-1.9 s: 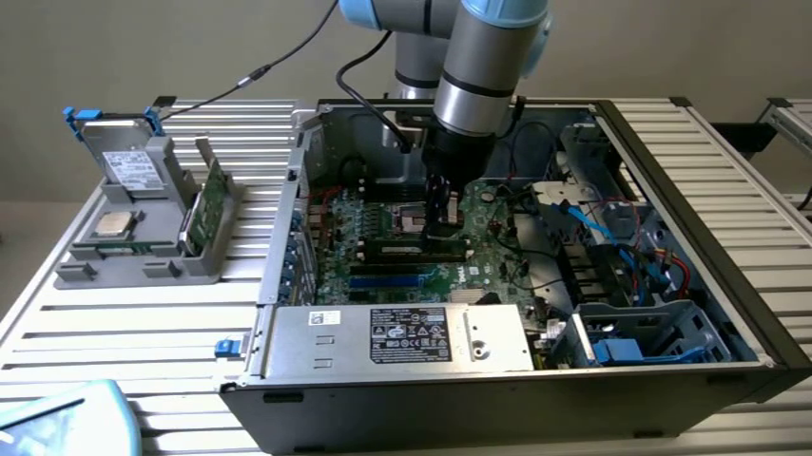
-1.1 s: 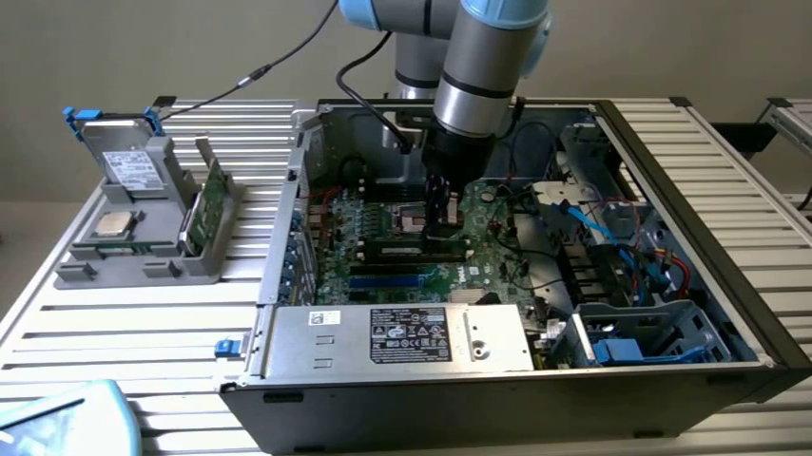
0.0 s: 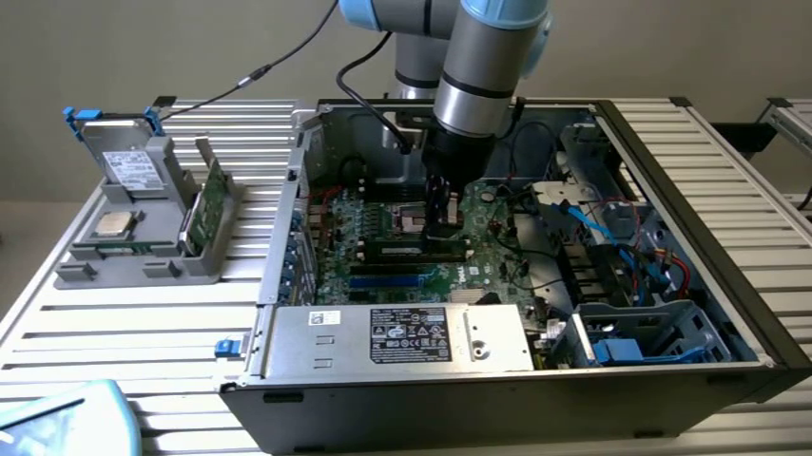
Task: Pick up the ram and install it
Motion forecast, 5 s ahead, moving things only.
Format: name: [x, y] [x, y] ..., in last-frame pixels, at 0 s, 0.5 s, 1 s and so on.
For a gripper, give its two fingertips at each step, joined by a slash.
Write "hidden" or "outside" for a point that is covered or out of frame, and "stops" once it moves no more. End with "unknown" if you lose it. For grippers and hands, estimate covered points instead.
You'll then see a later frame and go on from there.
gripper: [428, 244]/[428, 246] [427, 241]/[428, 249] [427, 235]/[430, 254] [426, 231]/[429, 251] [422, 228]/[426, 248] [421, 226]/[424, 246] [421, 224]/[425, 244] [418, 220]/[422, 240] stops

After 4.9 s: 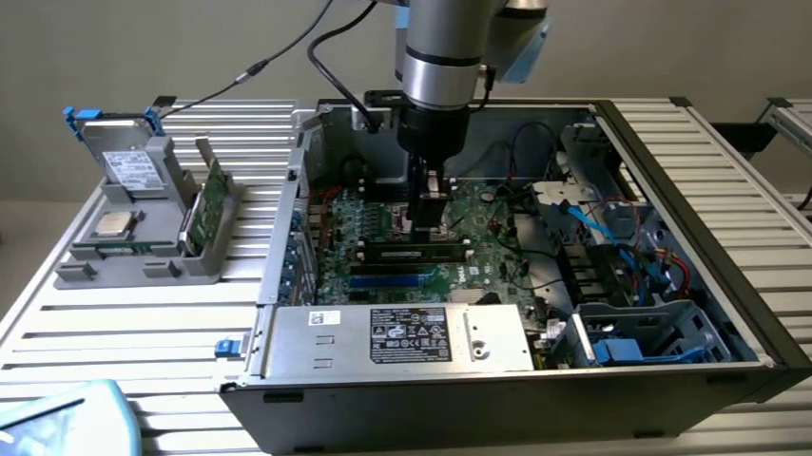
gripper: [415, 219]/[419, 238] [415, 222]/[418, 236] [416, 228]/[416, 231] [416, 229]/[416, 229] [416, 229]/[416, 229] [416, 229]/[416, 229] [425, 231]/[425, 231] [435, 237]/[435, 237] [443, 239]/[443, 239] stops

